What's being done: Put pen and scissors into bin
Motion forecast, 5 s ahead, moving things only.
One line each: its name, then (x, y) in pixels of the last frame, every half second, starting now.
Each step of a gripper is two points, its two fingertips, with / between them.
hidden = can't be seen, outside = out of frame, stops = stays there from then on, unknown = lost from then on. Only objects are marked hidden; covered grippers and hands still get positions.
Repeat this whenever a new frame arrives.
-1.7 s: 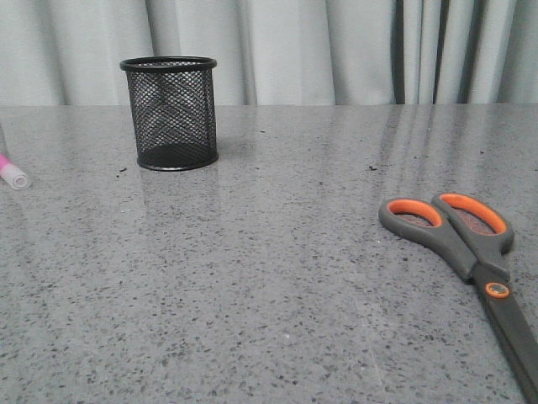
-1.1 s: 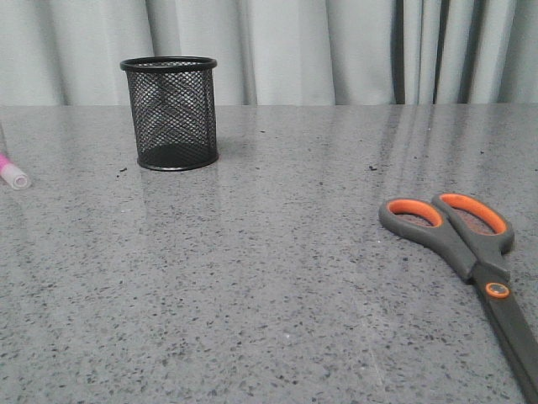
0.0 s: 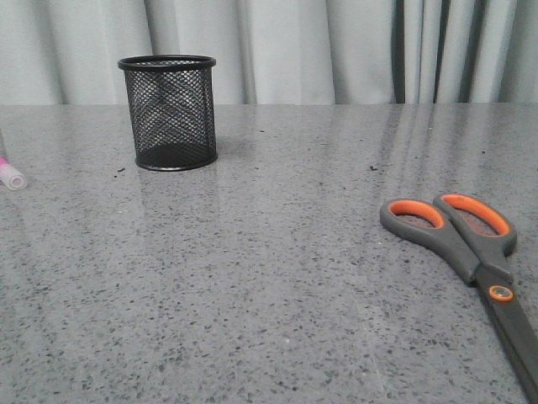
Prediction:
pink pen: (10, 170) (10, 170) (10, 170) (10, 170) (8, 154) hidden (191, 35) (180, 73) (172, 98) stops
robot's left gripper: outside outside (39, 166)/(74, 151) (40, 195)/(75, 183) (58, 186)/(68, 183) outside (234, 42)/(241, 39) (230, 63)/(256, 54) outside outside outside
robot's right gripper: outside outside outside outside outside outside outside outside outside (401, 207)/(479, 210) (405, 253)/(485, 254)

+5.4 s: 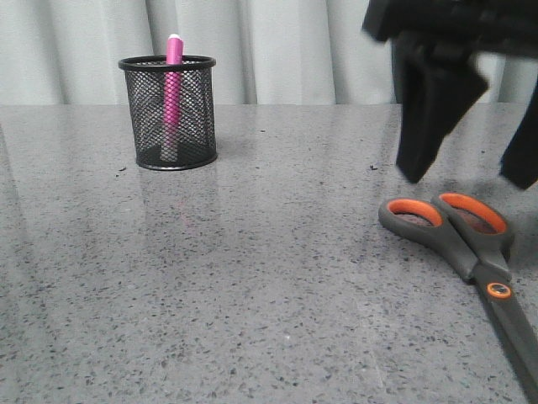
pink pen: (172, 98) (172, 98) (172, 98) (172, 98) (172, 98) (172, 98) (171, 98) (167, 98) (160, 98) stops
gray and orange scissors: (476, 263) (479, 258) (483, 254) (461, 231) (337, 133) (212, 35) (184, 42) (177, 61) (167, 59) stops
robot's right gripper: (412, 178)/(498, 186) (452, 264)/outside (431, 285)/(518, 288) (481, 297)/(516, 293) outside outside (171, 19)/(190, 21) (159, 34)/(204, 37) outside outside outside

